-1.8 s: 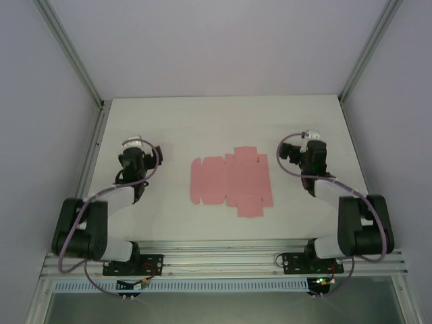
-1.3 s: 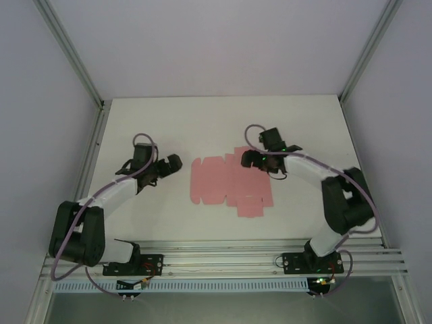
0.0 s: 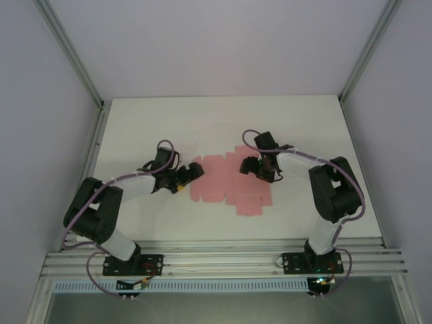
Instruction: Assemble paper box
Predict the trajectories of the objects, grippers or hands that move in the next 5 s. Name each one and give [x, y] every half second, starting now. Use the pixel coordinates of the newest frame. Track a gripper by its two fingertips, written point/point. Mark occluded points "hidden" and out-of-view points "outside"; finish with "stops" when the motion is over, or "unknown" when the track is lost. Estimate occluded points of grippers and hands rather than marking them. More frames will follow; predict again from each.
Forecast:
pink paper box: [232, 180] [235, 178] [236, 177] [234, 174] [234, 169] [233, 158] [233, 154] [229, 155] [226, 157] [228, 162] [235, 174]
robot's left gripper: [188, 183]/[204, 174] [195, 183]/[211, 176] [200, 185]/[213, 177] [202, 178]/[210, 172] [203, 174]/[203, 174] [195, 164]/[195, 164] [193, 168]/[193, 168] [189, 169]/[189, 169] [186, 171]/[186, 171] [178, 172]/[188, 172] [144, 157]/[168, 152]
robot's right gripper: [245, 171]/[261, 177] [245, 171]/[261, 176] [244, 171]/[261, 176] [243, 170]/[259, 175] [245, 172]/[262, 177] [266, 171]/[281, 175] [264, 160]/[269, 160] [267, 155]/[270, 154] [268, 157]/[268, 157] [268, 156]/[268, 156] [254, 155]/[254, 155]

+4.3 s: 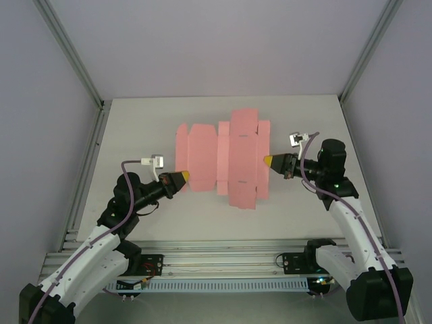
pink paper box: [225, 158] [234, 168] [234, 187] [231, 196] [229, 195] [225, 194] [220, 190] [218, 189] [216, 188] [216, 185] [214, 182]
robot's left gripper: [187, 171]/[187, 171] [143, 166]/[165, 161] [169, 151]/[191, 154] [202, 154]/[209, 162] [209, 156]/[212, 160] [207, 159]/[207, 159] [201, 155]/[201, 155] [201, 153]/[201, 153] [210, 153]/[210, 153] [215, 151]/[215, 151] [155, 144]/[182, 142]
robot's right gripper: [265, 157]/[266, 157] [266, 157]/[266, 157] [248, 161]/[248, 161] [240, 163]/[240, 163] [238, 161]/[238, 161] [239, 165]/[239, 163] [242, 169]/[242, 167] [241, 163]/[241, 163] [239, 167]/[239, 167] [240, 167]/[240, 167] [241, 164]/[241, 164]

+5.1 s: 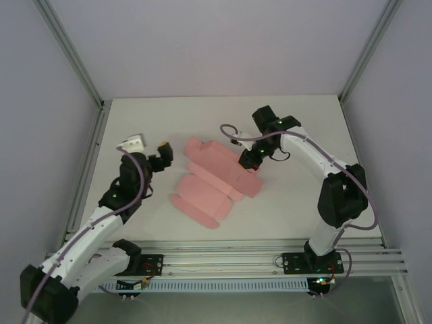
pink paper box: [213, 181] [213, 176] [212, 179] [215, 182] [221, 188] [225, 187] [225, 182] [225, 180] [225, 179] [220, 171] [221, 169]
robot's left gripper: [139, 149]/[165, 144] [173, 165]/[182, 165] [184, 161]/[184, 161] [196, 167]/[196, 167] [209, 175]/[209, 175] [214, 177]/[215, 178] [175, 161]/[200, 170] [155, 166]/[180, 165] [144, 169]/[167, 161] [143, 157]/[163, 147] [170, 153]/[182, 150]
robot's right gripper: [242, 164]/[242, 164] [243, 163]/[243, 163] [242, 165]/[242, 165] [245, 165]/[245, 165] [244, 171]/[244, 171] [248, 172]/[248, 172] [249, 156]/[249, 156] [245, 155]/[245, 155] [242, 150]/[242, 150] [232, 141]/[232, 141] [232, 141]/[232, 141]

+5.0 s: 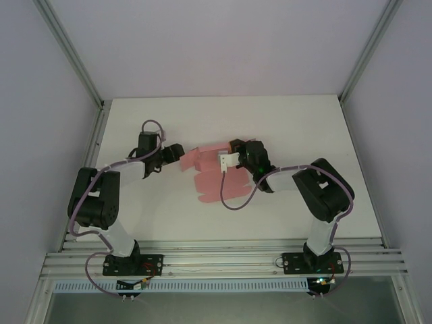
robot's left gripper: [170, 153]/[183, 150] [184, 163]/[194, 163] [198, 166]/[203, 167] [203, 168]/[208, 170] [205, 163]/[211, 165] [206, 164]/[211, 166] [206, 159]/[214, 162] [207, 156]/[212, 157] [205, 157]/[206, 157] [202, 158]/[205, 158] [195, 161]/[203, 161]
robot's right gripper: [232, 141]/[232, 141] [235, 148]/[235, 148] [235, 149]/[235, 149] [236, 149]/[236, 149] [239, 150]/[239, 149] [238, 148]/[238, 148] [239, 148]/[239, 148] [241, 148]/[241, 148] [240, 149]/[240, 149] stops

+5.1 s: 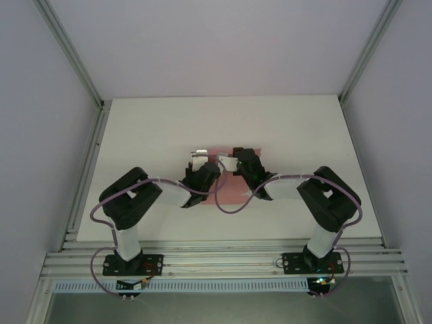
pink paper box: [225, 173] [224, 171] [225, 174] [230, 180] [230, 178] [224, 166] [217, 160] [216, 163] [216, 168] [215, 173] [215, 177]
robot's left gripper: [196, 161]/[203, 161] [197, 159]/[197, 159] [207, 155]/[208, 155] [214, 159]/[215, 159] [214, 159]/[214, 160] [200, 151]/[201, 151] [191, 149]/[191, 149] [193, 150]/[193, 150] [193, 153]/[193, 153] [189, 154]/[189, 154] [195, 158]/[195, 158]
robot's right gripper: [237, 149]/[237, 149] [237, 162]/[243, 142] [254, 147]/[278, 128] [256, 170]/[277, 152] [246, 157]/[269, 145] [269, 151]/[297, 143] [257, 156]/[277, 157] [241, 147]/[257, 144] [229, 150]/[248, 145] [262, 155]/[285, 144] [257, 142]/[274, 136]

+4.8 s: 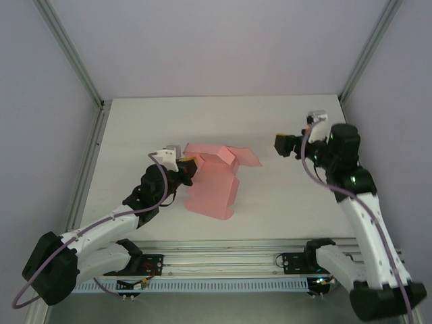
pink paper box: [216, 177] [213, 178] [211, 177] [207, 175] [207, 170] [209, 165] [215, 161] [211, 161] [212, 169] [214, 175] [213, 173]
robot's left gripper: [194, 157]/[194, 157] [194, 158]/[194, 158] [194, 158]/[194, 158] [190, 161]/[191, 161] [185, 153]/[186, 153] [186, 151]/[186, 151] [186, 150]/[186, 150] [182, 150]/[182, 150] [187, 153]/[187, 153] [190, 154]/[190, 155] [189, 156]/[189, 156]
robot's right gripper: [278, 135]/[302, 130] [240, 162]/[252, 148] [228, 166]/[239, 153] [223, 161]/[234, 150] [238, 162]/[260, 151] [233, 165]/[255, 160] [249, 167]/[268, 170] [238, 166]/[254, 168] [259, 161]/[276, 152] [240, 157]/[245, 148] [222, 162]/[229, 150]

